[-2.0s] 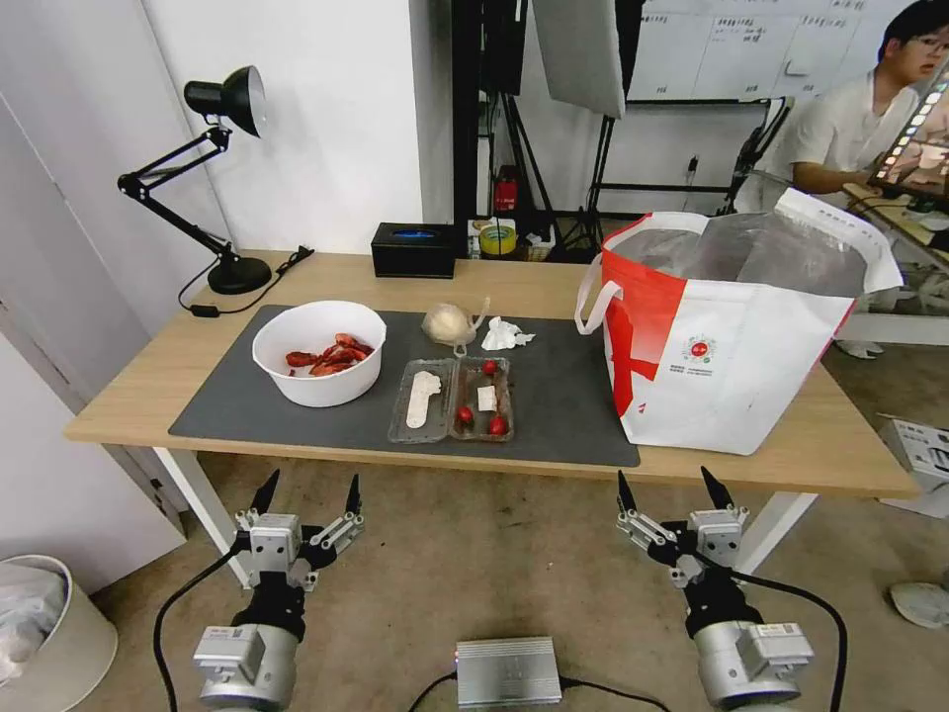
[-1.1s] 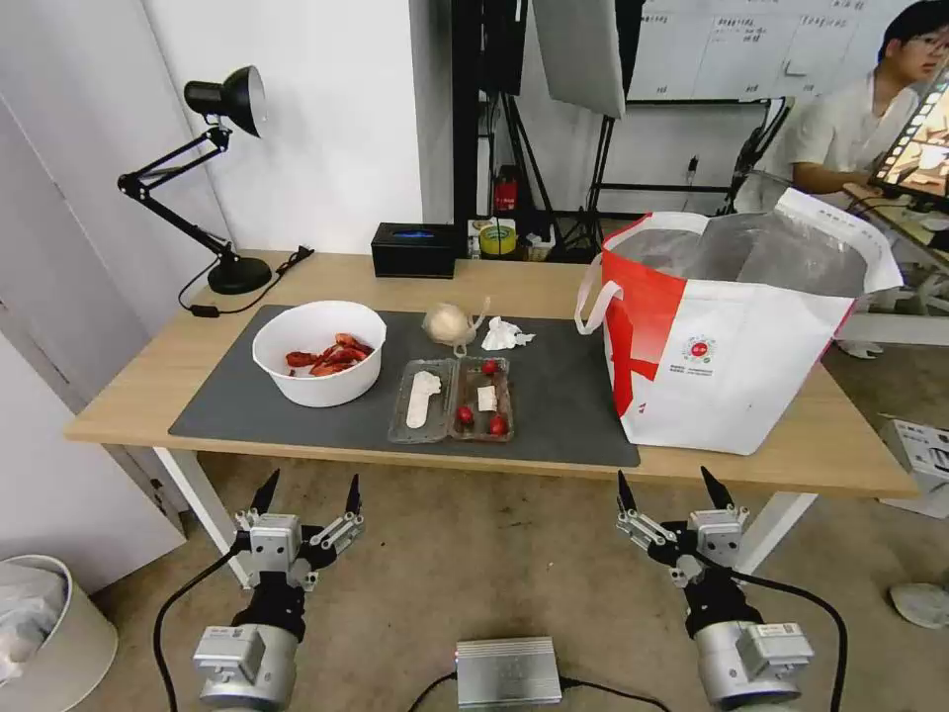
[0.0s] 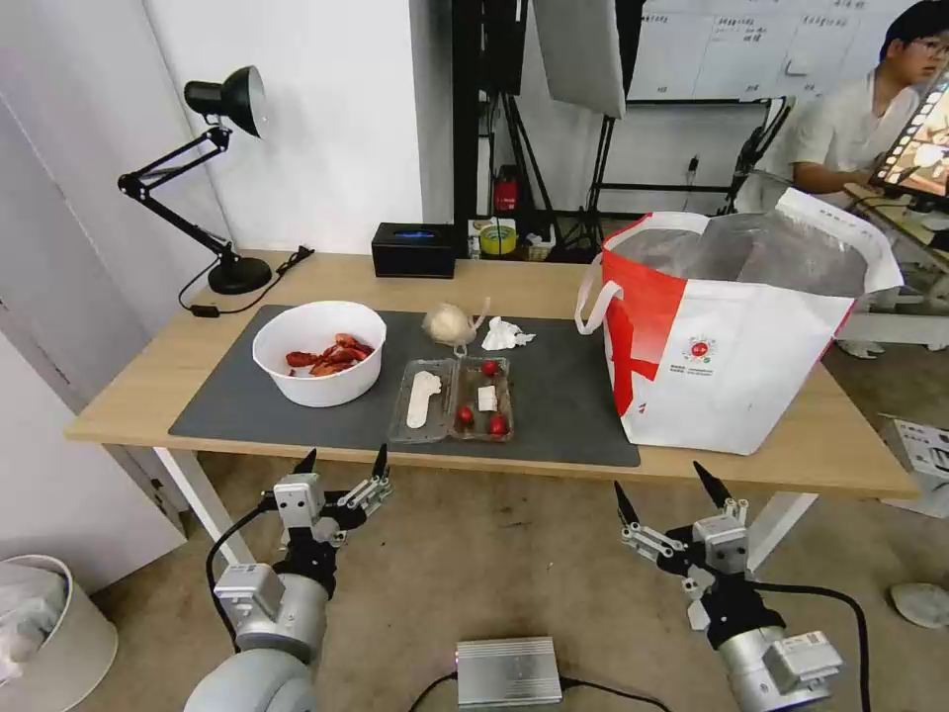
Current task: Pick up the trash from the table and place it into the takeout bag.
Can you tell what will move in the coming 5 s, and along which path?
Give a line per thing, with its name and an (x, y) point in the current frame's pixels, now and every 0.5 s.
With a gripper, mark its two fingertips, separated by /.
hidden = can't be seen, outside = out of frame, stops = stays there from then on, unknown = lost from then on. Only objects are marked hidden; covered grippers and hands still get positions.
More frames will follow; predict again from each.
robot's left gripper: (314, 454)/(385, 447) (318, 464)/(388, 456) (332, 474)/(397, 460) (402, 479)/(443, 440) (411, 475)/(446, 432) (425, 457)/(458, 414) (423, 451)/(452, 405) (426, 446)/(455, 400) (419, 438)/(445, 390) (415, 420)/(436, 372) (420, 413)/(442, 366)
robot's right gripper: (697, 468)/(618, 486) (693, 466)/(615, 483) (687, 466)/(610, 482) (687, 466)/(610, 481) (687, 470)/(610, 484) (684, 475)/(608, 489) (676, 484)/(601, 496) (677, 483)/(602, 495) (675, 487)/(601, 499) (667, 492)/(593, 504) (666, 493)/(593, 505)

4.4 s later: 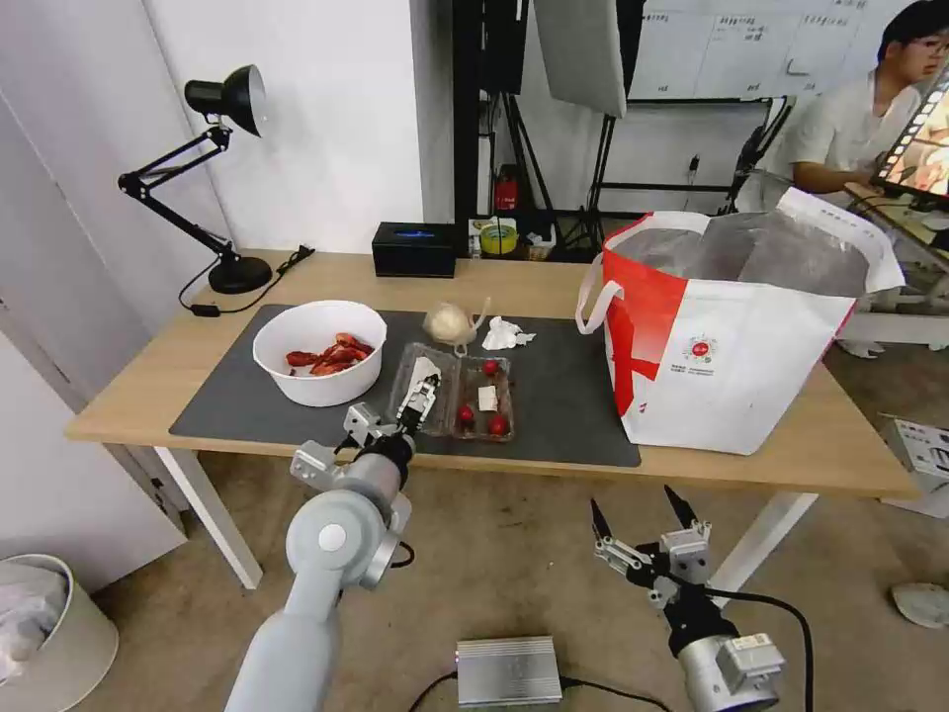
clear plastic fruit container: (452, 395) (464, 395) (476, 396) stops
robot's left gripper: (415, 423)/(436, 374) (419, 413)/(442, 366) (433, 413)/(458, 366) (457, 403)/(487, 356) (436, 369)/(475, 351) (484, 360)/(498, 369) (498, 397)/(498, 397) (489, 403)/(490, 404) (491, 403)/(491, 403) (483, 400)/(483, 400) (483, 402)/(483, 402)
robot's right gripper: (667, 492)/(594, 504) (666, 493)/(592, 505) (669, 493)/(594, 506) (682, 493)/(605, 505) (686, 484)/(609, 493) (702, 457)/(629, 459) (691, 446)/(626, 440) (652, 416)/(608, 394) (638, 390)/(598, 364) (592, 391)/(551, 364) (560, 392)/(519, 365)

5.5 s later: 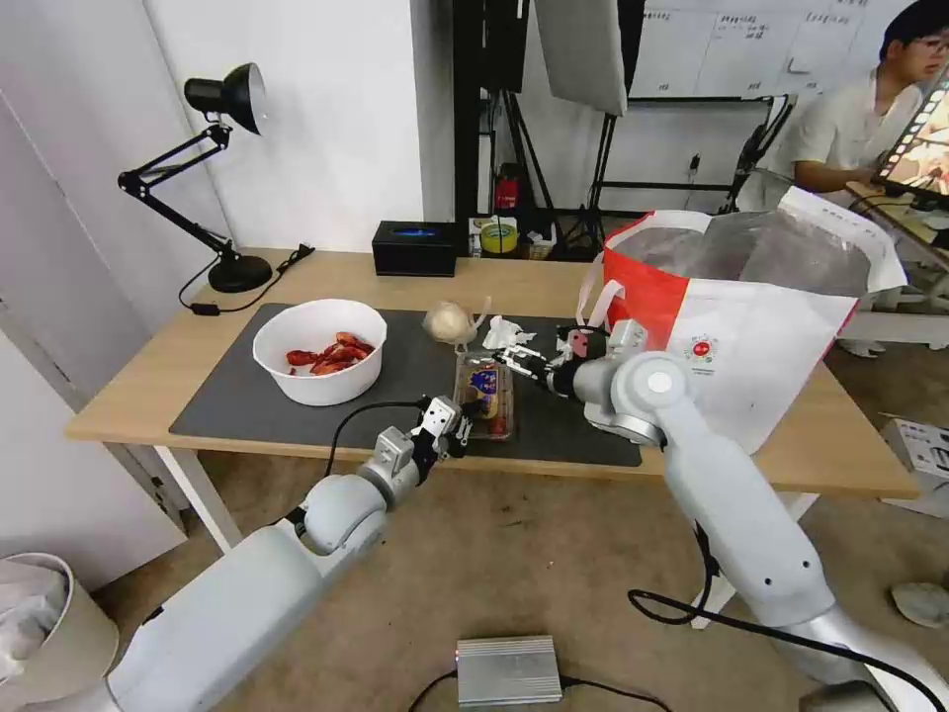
clear plastic fruit container: (483, 396) (482, 395) (482, 395) (482, 395) (481, 394) (475, 392) (473, 393) (475, 393) (476, 393) (498, 340) (544, 228)
robot's left gripper: (481, 402)/(482, 402) (480, 406)/(480, 406) (480, 404)/(480, 404) (481, 404)/(481, 404) (483, 403)/(483, 403) (483, 404)/(483, 405) (479, 400)/(479, 400) (454, 391)/(455, 391) (407, 402)/(418, 407) (377, 417)/(423, 433) (348, 416)/(410, 435)
robot's right gripper: (537, 383)/(495, 357) (516, 387)/(473, 363) (506, 386)/(464, 362) (503, 389)/(460, 366) (498, 389)/(458, 367) (487, 384)/(469, 375) (482, 381)/(482, 381) (482, 378)/(482, 378) (484, 373)/(483, 373) (508, 311)/(508, 311) (558, 201)/(558, 201)

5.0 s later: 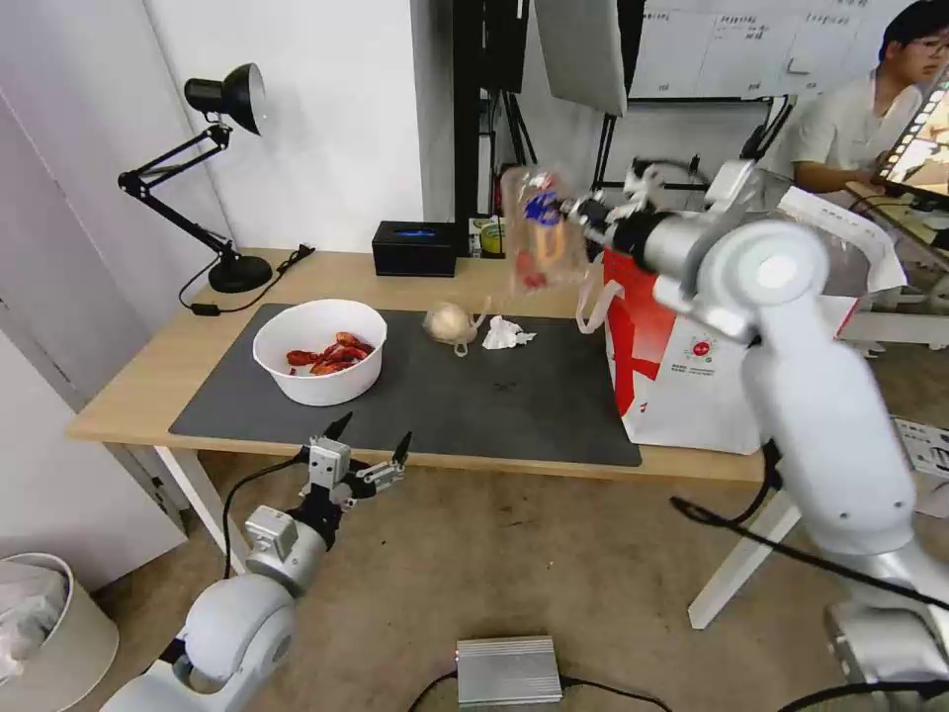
clear plastic fruit container: (544, 228) (670, 171) (744, 179) (760, 223) (741, 258) hidden hidden hidden hidden hidden hidden
robot's left gripper: (348, 416)/(410, 435) (342, 413)/(405, 431) (361, 414)/(424, 432) (368, 414)/(431, 433) (370, 417)/(432, 436) (369, 413)/(432, 432) (360, 404)/(424, 423) (338, 401)/(403, 418) (321, 408)/(388, 425) (323, 423)/(388, 440) (326, 433)/(389, 451)
robot's right gripper: (558, 201)/(558, 201) (693, 109)/(693, 109) (779, 150)/(779, 150) (777, 209)/(776, 208) (759, 247)/(759, 247) (773, 234)/(749, 230) (757, 212)/(707, 198) (662, 268)/(603, 283) (633, 368)/(572, 387) (647, 403)/(585, 420) (642, 444)/(581, 457)

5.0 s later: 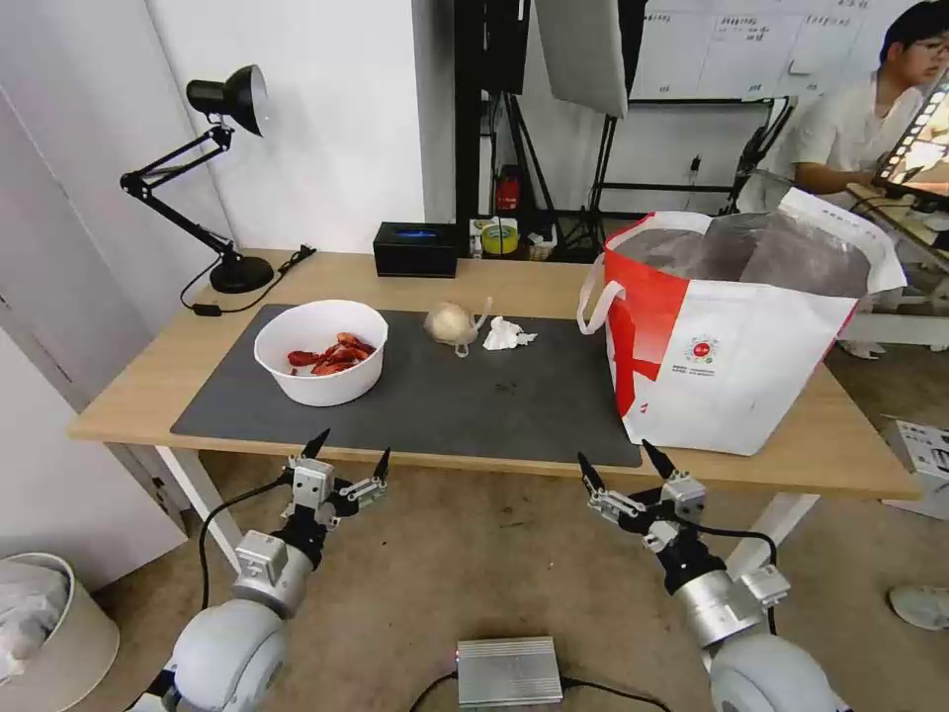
crumpled white tissue: (506, 334) (506, 334) (506, 334) (506, 334) (506, 334) (506, 334) (507, 334) (512, 335) (518, 336) (523, 336) (530, 331)
robot's right gripper: (642, 444)/(581, 457) (636, 447)/(574, 459) (600, 394)/(545, 403) (555, 358)/(501, 364) (538, 323)/(485, 327) (523, 309)/(473, 311) (534, 314)/(485, 316) (543, 328)/(495, 332) (547, 328)/(500, 333) (538, 332)/(516, 334) (526, 330)/(526, 330)

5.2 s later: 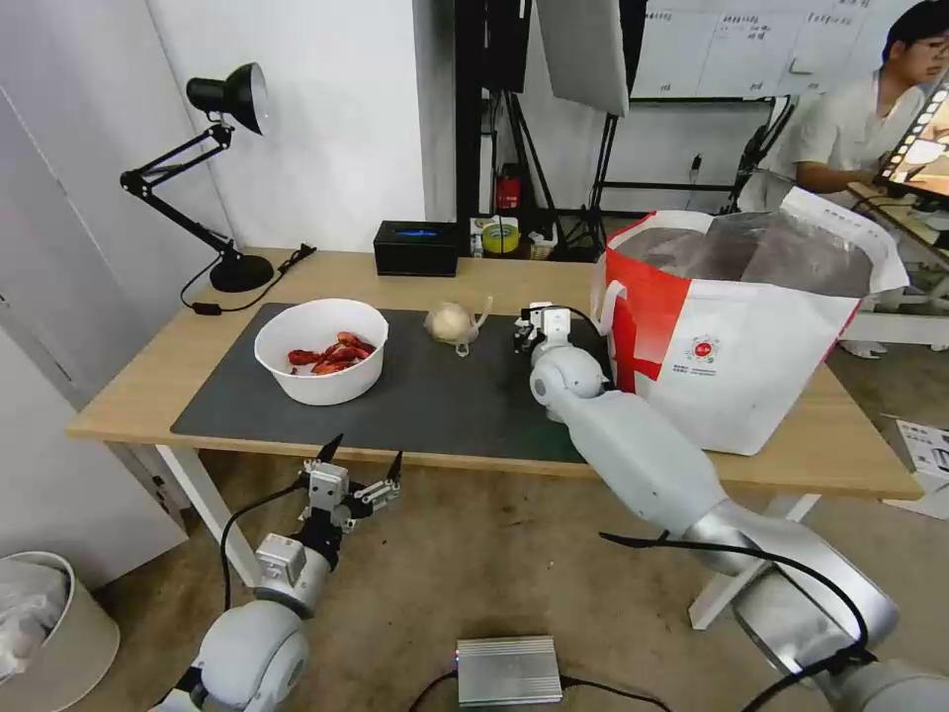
crumpled white tissue: (532, 329) (543, 321) (584, 303) (695, 198) (746, 218) (761, 246) (767, 260) hidden hidden hidden hidden
robot's left gripper: (339, 438)/(402, 454) (334, 436)/(398, 452) (338, 433)/(401, 450) (345, 436)/(409, 451) (347, 436)/(410, 452) (352, 434)/(416, 451) (354, 434)/(418, 451) (351, 430)/(416, 448) (351, 426)/(416, 443) (336, 420)/(402, 435) (319, 425)/(387, 439)
robot's right gripper: (528, 327)/(528, 327) (521, 339)/(521, 339) (585, 294)/(585, 294) (697, 181)/(697, 181) (749, 225)/(749, 225) (770, 250)/(770, 250) (783, 263)/(756, 261) (804, 263)/(735, 258) (757, 209)/(687, 199) (649, 249)/(590, 267) (631, 346)/(573, 368)

